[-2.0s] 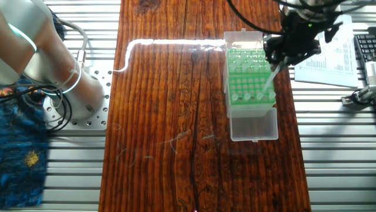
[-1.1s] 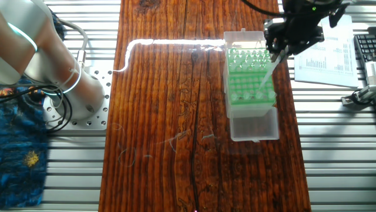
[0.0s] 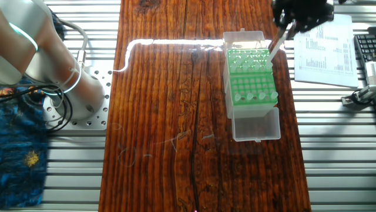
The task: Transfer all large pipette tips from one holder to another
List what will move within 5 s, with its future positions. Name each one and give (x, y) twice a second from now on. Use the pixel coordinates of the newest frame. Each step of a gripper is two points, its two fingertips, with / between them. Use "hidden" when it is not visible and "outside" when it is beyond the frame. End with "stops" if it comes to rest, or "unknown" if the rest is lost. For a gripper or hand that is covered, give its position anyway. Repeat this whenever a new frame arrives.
large clear pipette tip: (277, 48) (284, 26) (279, 29) (274, 34) (272, 37) (270, 39) (267, 46) (265, 54) (265, 54) (265, 54) hidden
gripper: (279, 37)/(283, 37) (286, 17)/(289, 19) (280, 21)/(283, 22) (274, 25)/(278, 26) (269, 28)/(273, 30) (269, 30)/(273, 31) (270, 32)/(273, 33) (269, 34)/(272, 35) (265, 33)/(274, 37) (265, 49)/(273, 51) (256, 67)/(263, 70)

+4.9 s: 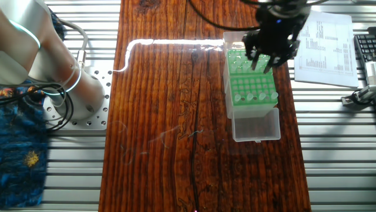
gripper: (256, 67)/(263, 70) (250, 77)/(256, 81) (245, 88)/(250, 93) (236, 92)/(240, 98) (236, 95)/(238, 101) (234, 91)/(238, 102) (235, 90)/(240, 102) (235, 93)/(238, 99) stops

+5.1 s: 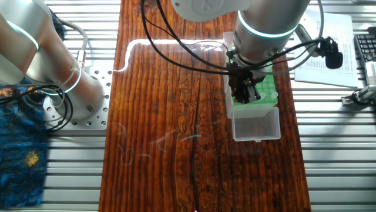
large clear pipette tip: hidden hidden hidden (239, 95) (239, 92) (241, 85) (243, 73) (252, 55) (260, 27) (260, 22) (262, 28)
gripper: (235, 96)/(237, 99) (235, 97)/(237, 100) (240, 94)/(242, 97) (240, 87)/(242, 90) (241, 80)/(243, 83) (242, 73)/(244, 76) (244, 62)/(246, 66) (253, 38)/(256, 41) (263, 8)/(266, 10) (261, 8)/(264, 10) (263, 15)/(266, 17)

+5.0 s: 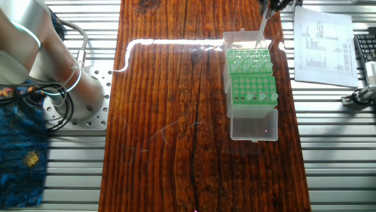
large clear pipette tip: (262, 28) (264, 31) (260, 35) (258, 42) (256, 48) (254, 54) (254, 54) (254, 54) (254, 54) hidden hidden
gripper: (263, 15)/(266, 17) (264, 20)/(268, 21) (260, 24)/(263, 26) (262, 26)/(265, 27) (259, 28)/(262, 30) (257, 29)/(262, 32) (256, 33)/(263, 36) (254, 54)/(261, 57) (255, 67)/(262, 71) (253, 79)/(258, 85) (250, 87)/(253, 93)

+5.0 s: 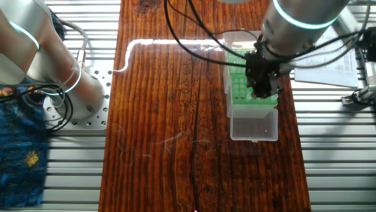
large clear pipette tip: (250, 97) hidden hidden hidden hidden hidden hidden (248, 97) (250, 94) (255, 87) (262, 71)
gripper: (250, 87)/(253, 93) (246, 91)/(249, 98) (246, 93)/(249, 99) (247, 94)/(250, 100) (249, 94)/(252, 100) (249, 94)/(252, 99) (250, 95)/(251, 98) (250, 92)/(252, 95) (253, 85)/(255, 88) (261, 74)/(263, 77) (266, 58)/(268, 60)

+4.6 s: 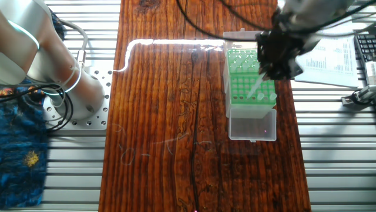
large clear pipette tip: (256, 86) (263, 67) (271, 48) (278, 28) (279, 25) (279, 27) (280, 32) (279, 34) (275, 35) (274, 36) (266, 58)
gripper: (263, 72)/(264, 75) (267, 52)/(269, 55) (273, 33)/(275, 36) (284, 8)/(287, 10) outside (285, 13)/(288, 14) (284, 18)/(287, 20) (279, 21)/(282, 23) (276, 22)/(279, 24) (275, 24)/(278, 25) (272, 25)/(275, 27)

